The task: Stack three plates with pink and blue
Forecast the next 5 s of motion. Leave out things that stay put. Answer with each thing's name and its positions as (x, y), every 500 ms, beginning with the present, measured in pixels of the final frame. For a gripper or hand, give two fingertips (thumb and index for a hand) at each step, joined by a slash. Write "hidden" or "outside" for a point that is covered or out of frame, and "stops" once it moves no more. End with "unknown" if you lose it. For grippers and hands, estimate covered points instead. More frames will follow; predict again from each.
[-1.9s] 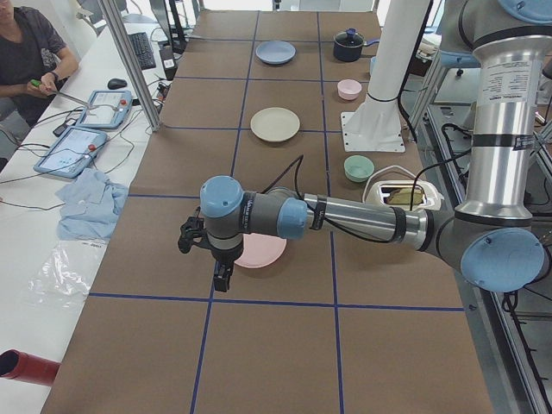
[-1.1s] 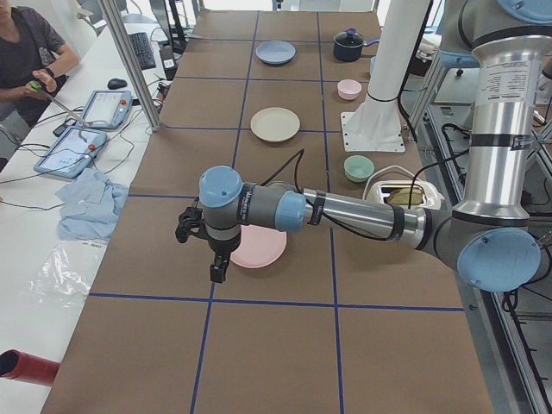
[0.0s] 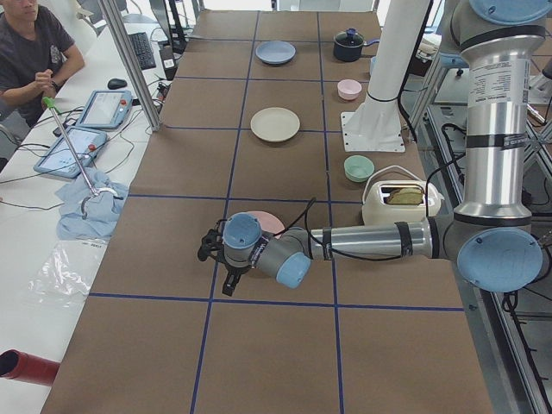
pink plate: (255, 239) (255, 239) (255, 239) (255, 239) (254, 232) (252, 219) (251, 207) (238, 166) (241, 137) (257, 126) (270, 118)
hand on the left: (47, 79)/(54, 85) (58, 55)/(64, 58) stops
robot's left gripper: (231, 288)/(243, 262) (243, 277)/(250, 251) (251, 274)/(256, 250) (252, 272)/(255, 257) (253, 268)/(254, 262) (253, 260)/(253, 259) (248, 240)/(248, 239) (227, 190)/(227, 189) (246, 145)/(246, 144) (269, 132)/(269, 131) (276, 136)/(275, 135)

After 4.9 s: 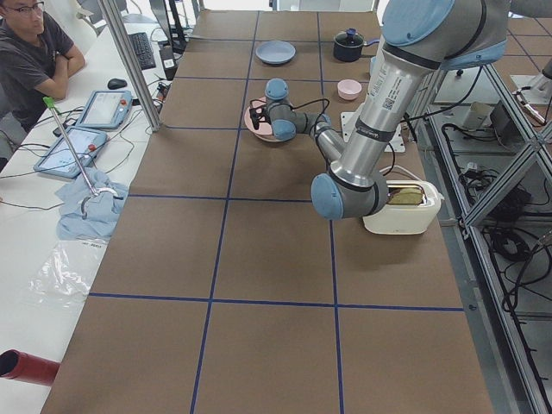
robot's left gripper: (275, 134)/(275, 134) (278, 138)/(278, 138) (282, 136)/(281, 136) (282, 136)/(282, 135) (275, 143)/(272, 126) (263, 151)/(265, 133) stops
robot's right gripper: (270, 8)/(270, 3) (269, 8)/(270, 3) (269, 8)/(270, 3) (269, 8)/(270, 3) (269, 8)/(270, 3) (276, 17)/(276, 12) (282, 31)/(281, 24) (280, 45)/(279, 38) (279, 48)/(279, 44) (280, 48)/(280, 46) (279, 43)/(279, 43)

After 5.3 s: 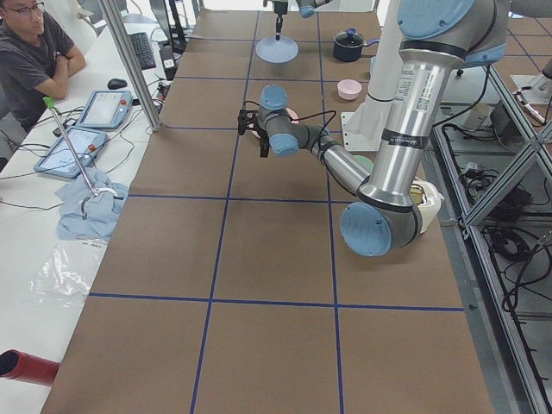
blue plate: (277, 49) (266, 60) (267, 81) (270, 105) (272, 117) stops
robot's left gripper: (262, 155)/(264, 134) (256, 165)/(258, 145) (246, 183)/(251, 163) (245, 186)/(251, 166) (245, 188)/(250, 168) (244, 189)/(250, 169) (240, 191)/(247, 171) (219, 214)/(231, 195) (201, 246)/(218, 226) (207, 282)/(226, 258) (210, 295)/(228, 270)
robot's right gripper: (277, 40)/(277, 40) (266, 50)/(266, 50) (266, 83)/(266, 82) (271, 100)/(271, 99) (276, 103)/(276, 103) (273, 101)/(275, 99) (267, 78)/(269, 73) (263, 49)/(263, 40) (263, 23)/(260, 13) (271, 12)/(268, 4) (276, 13)/(274, 6)

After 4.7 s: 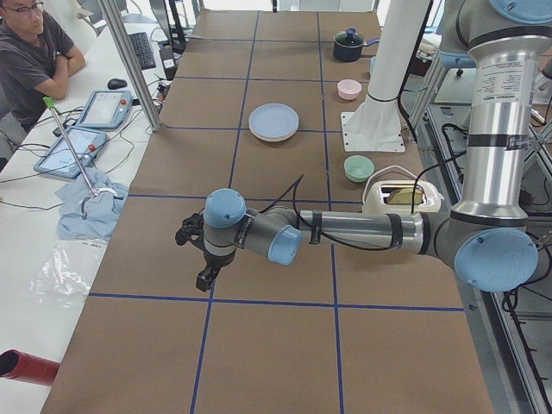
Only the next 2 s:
robot's left gripper: (207, 286)/(226, 261) (213, 302)/(229, 275) (221, 311)/(236, 283) (226, 310)/(238, 281) (226, 310)/(238, 281)

